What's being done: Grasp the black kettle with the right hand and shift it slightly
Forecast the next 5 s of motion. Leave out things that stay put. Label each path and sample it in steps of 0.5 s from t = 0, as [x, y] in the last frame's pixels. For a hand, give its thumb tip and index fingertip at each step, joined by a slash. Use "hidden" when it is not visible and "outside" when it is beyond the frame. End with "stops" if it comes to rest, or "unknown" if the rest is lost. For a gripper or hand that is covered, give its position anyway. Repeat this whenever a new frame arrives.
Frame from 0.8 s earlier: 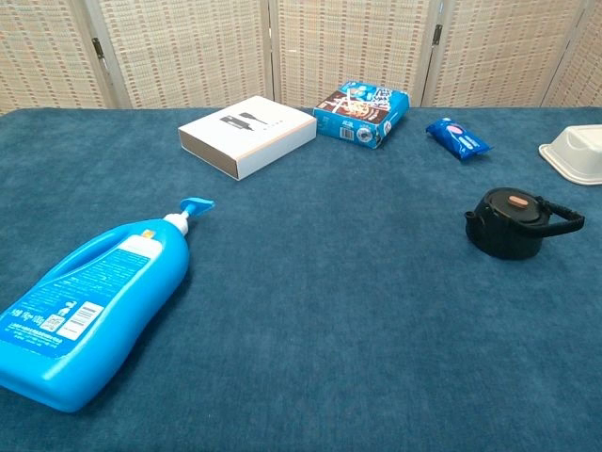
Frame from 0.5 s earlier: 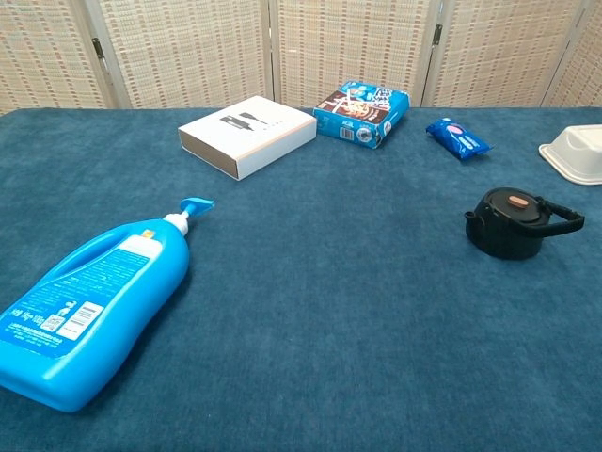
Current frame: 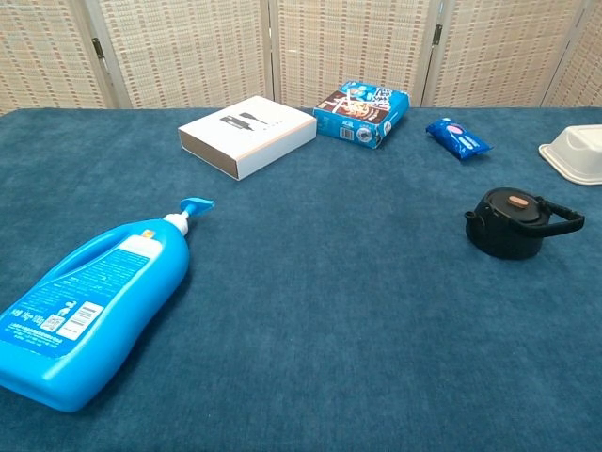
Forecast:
black kettle: [514, 223] [514, 223] [514, 223] [514, 223] [514, 223] [514, 224] [515, 227] [508, 232] [526, 251] [535, 248] [561, 254]
right robot hand: outside [600, 232]/[567, 180] [579, 261]/[544, 218] [575, 270]/[546, 228] [573, 279]/[548, 237] [578, 292]/[553, 250] [578, 302]/[564, 265] [558, 293]/[560, 255] [553, 260]/[574, 216] [570, 248]/[591, 202] [592, 249]/[600, 198]

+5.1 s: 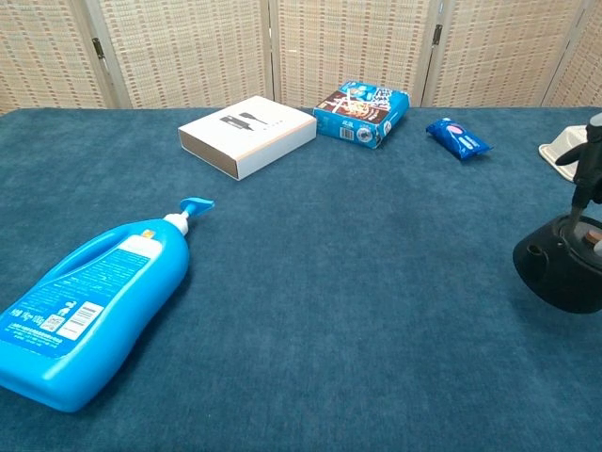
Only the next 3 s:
black kettle: [567, 256] [575, 259] [581, 260] [580, 253] [571, 240] [557, 226] [551, 218]
right robot hand: [596, 250]/[600, 198] [590, 242]/[600, 198] [584, 233]/[600, 197] [575, 217]/[600, 192] [556, 205]/[596, 186] [531, 205]/[580, 181] [521, 202]/[568, 176]

